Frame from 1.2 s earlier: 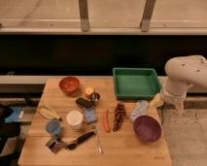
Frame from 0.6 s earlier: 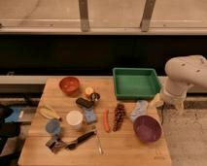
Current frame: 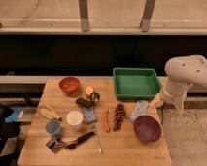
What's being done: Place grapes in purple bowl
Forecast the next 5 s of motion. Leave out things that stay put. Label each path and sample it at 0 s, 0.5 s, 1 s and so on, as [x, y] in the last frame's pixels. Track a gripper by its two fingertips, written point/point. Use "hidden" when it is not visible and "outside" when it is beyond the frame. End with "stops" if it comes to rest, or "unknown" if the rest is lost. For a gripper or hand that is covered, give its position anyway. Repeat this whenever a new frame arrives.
bunch of dark red grapes: [119, 116] [119, 116] [119, 116] [119, 116] [119, 116] [119, 116] [119, 116] [119, 116] [119, 116] [117, 117] [115, 117]
robot's right gripper: [154, 107]/[182, 112] [154, 107]/[182, 112] [154, 107]/[182, 111] [145, 100]/[171, 101] [127, 100]/[151, 99] [127, 101]/[151, 100] [121, 111]/[142, 110] [111, 115]/[131, 113] [111, 119]/[123, 118] [117, 117]/[119, 117] [117, 117]/[118, 117]

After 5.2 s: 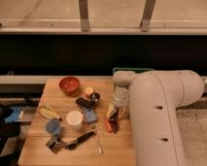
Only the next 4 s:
bunch of dark red grapes: [114, 117] [123, 106] [131, 94] [146, 94] [153, 106] [151, 118] [154, 125] [150, 128] [148, 129]
robot's right gripper: [117, 117]/[119, 117] [121, 111]/[123, 111] [131, 96]/[133, 96] [153, 95]/[154, 95] [159, 110]/[161, 110] [152, 119]/[158, 119] [147, 125]/[167, 127] [145, 125]/[171, 127] [144, 119]/[169, 122]

